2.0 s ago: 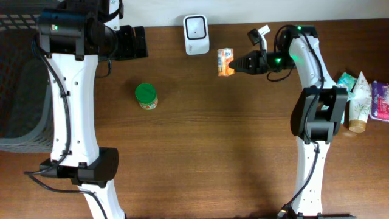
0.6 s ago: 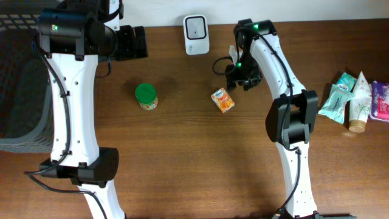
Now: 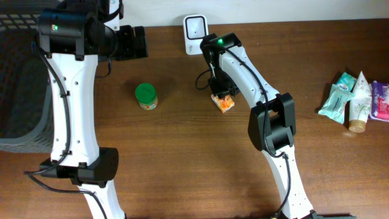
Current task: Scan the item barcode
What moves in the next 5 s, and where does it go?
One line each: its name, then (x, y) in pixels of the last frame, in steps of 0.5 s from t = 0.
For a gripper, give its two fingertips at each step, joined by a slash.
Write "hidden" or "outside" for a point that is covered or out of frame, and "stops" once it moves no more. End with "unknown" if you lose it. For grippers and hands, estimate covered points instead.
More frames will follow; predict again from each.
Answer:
small orange packet: (223, 100) (221, 96) (217, 94) (216, 94) (219, 85) (218, 66) (219, 68) (221, 70) (224, 67) (227, 62) (218, 47)
robot's right gripper: (225, 99)/(232, 96) (225, 97)/(225, 97) (226, 81)/(230, 83) (218, 91)/(219, 91) (222, 78)/(222, 78) (221, 53)/(221, 53) (218, 42)/(218, 42) (217, 63)/(217, 63) (229, 33)/(241, 30) (224, 46)/(235, 45) (242, 49)/(242, 49)

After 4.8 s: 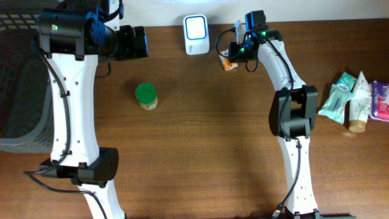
small orange packet: (229, 60) (202, 28) (245, 32) (337, 70) (349, 84) (359, 96) hidden hidden hidden hidden hidden
jar with green lid: (146, 96) (146, 96) (146, 96) (146, 96) (146, 96) (146, 96) (146, 96) (146, 96) (148, 97) (161, 100) (182, 97)
robot's left gripper: (110, 53)/(145, 47) (110, 53)/(145, 47) (110, 53)/(145, 47) (110, 53)/(145, 47) (110, 53)/(145, 47) (110, 53)/(145, 47) (110, 53)/(145, 47) (123, 71)/(153, 68) (139, 95)/(166, 95) (154, 103)/(172, 105) (187, 90)/(205, 86)
robot's right gripper: (230, 56)/(230, 56) (203, 20)/(203, 20) (217, 23)/(217, 23) (359, 81)/(359, 81) (279, 56)/(304, 62) (256, 63)/(283, 68) (292, 67)/(319, 76) stops

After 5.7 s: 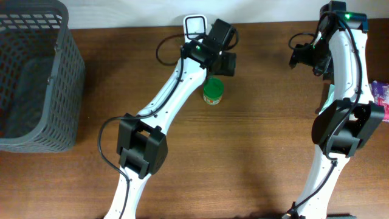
jar with green lid: (213, 91) (213, 91) (213, 91) (205, 86) (200, 83) (200, 83) (200, 83) (200, 83) (200, 83) (205, 83) (207, 83)
robot's left gripper: (200, 62)/(228, 65) (210, 78)/(226, 97) (208, 87)/(220, 99) (194, 84)/(212, 82) (181, 60)/(211, 56) (114, 53)/(146, 51) (109, 64)/(139, 63) stops
robot's right gripper: (292, 67)/(319, 76) (292, 67)/(319, 76) (292, 67)/(319, 76) (292, 67)/(319, 76) (292, 67)/(319, 76) (292, 67)/(319, 76) (272, 66)/(295, 79) (193, 74)/(220, 77) (189, 78)/(214, 81) (196, 83)/(216, 82) (199, 82)/(218, 83)

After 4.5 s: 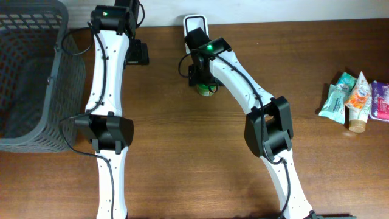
jar with green lid: (205, 83) (207, 83) (211, 80) (215, 62) hidden hidden hidden hidden (326, 72) stops
robot's right gripper: (196, 83)/(216, 82) (199, 82)/(218, 83) (206, 72)/(219, 78) (212, 52)/(217, 66) (201, 47)/(206, 61) (201, 40)/(212, 47) (188, 8)/(203, 10) (266, 12)/(283, 18) (319, 60)/(340, 73) (352, 45)/(364, 53) (275, 76)/(275, 76)

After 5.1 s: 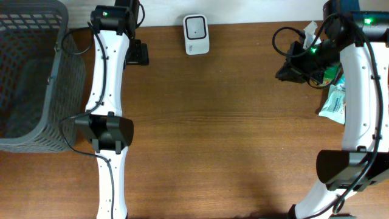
robot's left gripper: (109, 64)/(139, 63) (109, 64)/(139, 63) (109, 64)/(139, 63) (109, 64)/(139, 63) (109, 64)/(139, 63) (109, 64)/(139, 63) (109, 64)/(139, 63) (109, 64)/(139, 63) (109, 64)/(139, 63) (115, 66)/(145, 64) (117, 95)/(148, 92)
robot's right gripper: (274, 76)/(274, 77) (251, 81)/(274, 87) (265, 127)/(300, 131) (259, 121)/(291, 117) (253, 146)/(281, 130) (265, 135)/(298, 125) (272, 133)/(304, 129) stops

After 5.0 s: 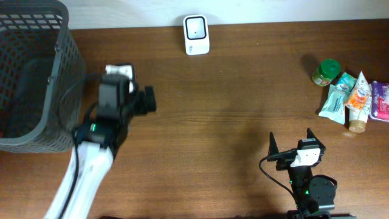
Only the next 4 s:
robot's left gripper: (117, 95)/(148, 92) (107, 125)/(141, 127) (98, 134)/(132, 135) (95, 141)/(128, 137) stops

